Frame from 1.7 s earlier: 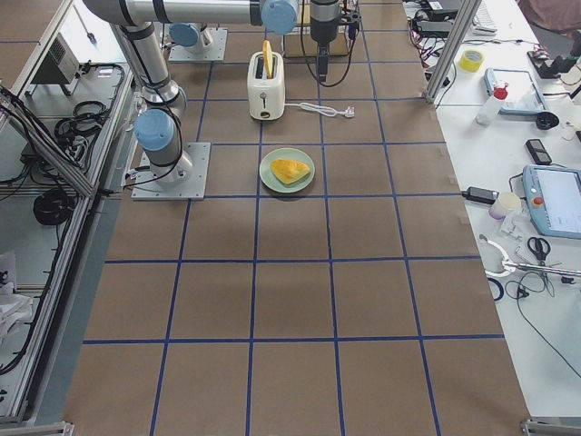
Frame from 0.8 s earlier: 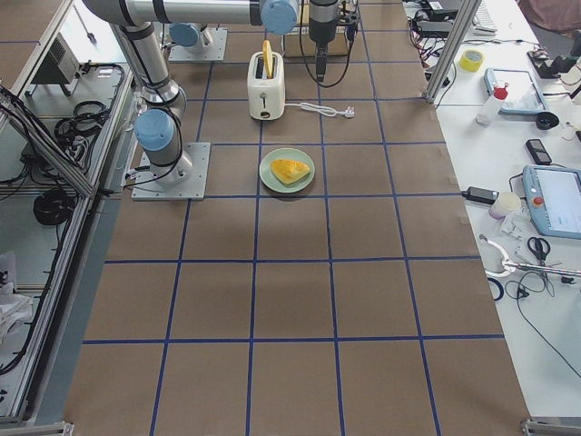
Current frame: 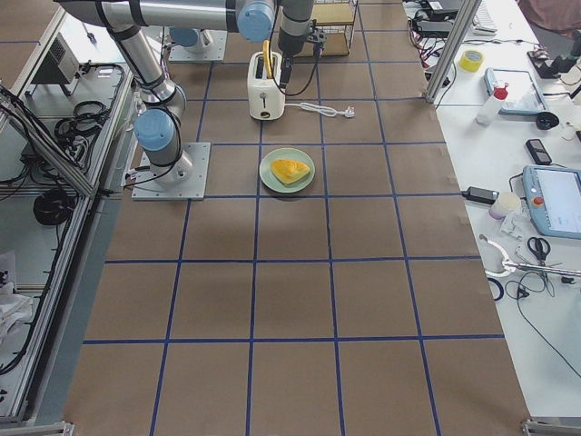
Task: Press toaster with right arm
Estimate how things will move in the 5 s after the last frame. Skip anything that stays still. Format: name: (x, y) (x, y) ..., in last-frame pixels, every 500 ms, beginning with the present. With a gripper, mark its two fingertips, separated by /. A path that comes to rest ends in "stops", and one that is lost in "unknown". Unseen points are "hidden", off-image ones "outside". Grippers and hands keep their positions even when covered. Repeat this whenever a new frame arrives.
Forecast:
black robot gripper: (283, 88)/(283, 86) (277, 90)/(277, 89) (270, 92)/(272, 91) (265, 94)/(267, 94) (264, 97)/(266, 97) (264, 99)/(265, 99) (264, 102)/(266, 101) (264, 105)/(266, 104) (265, 107)/(266, 106) (266, 109)/(268, 108) (272, 107)/(273, 105)

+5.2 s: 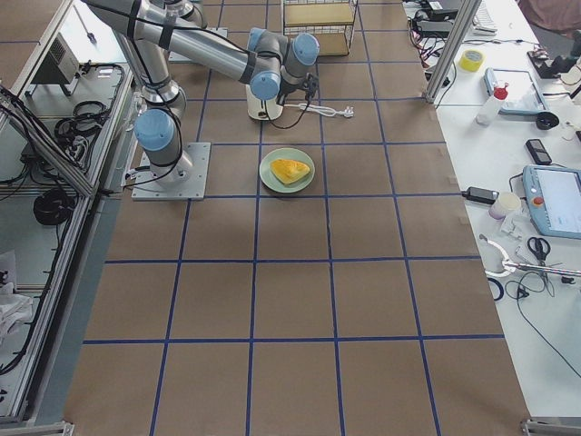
black robot gripper: (278, 104)/(279, 102) (293, 92)/(293, 90) (308, 81)/(308, 78) (318, 77)/(318, 75) (326, 77)/(326, 74) (325, 81)/(325, 78) (324, 85)/(323, 82) (321, 87)/(321, 84) (314, 82)/(314, 79) stops

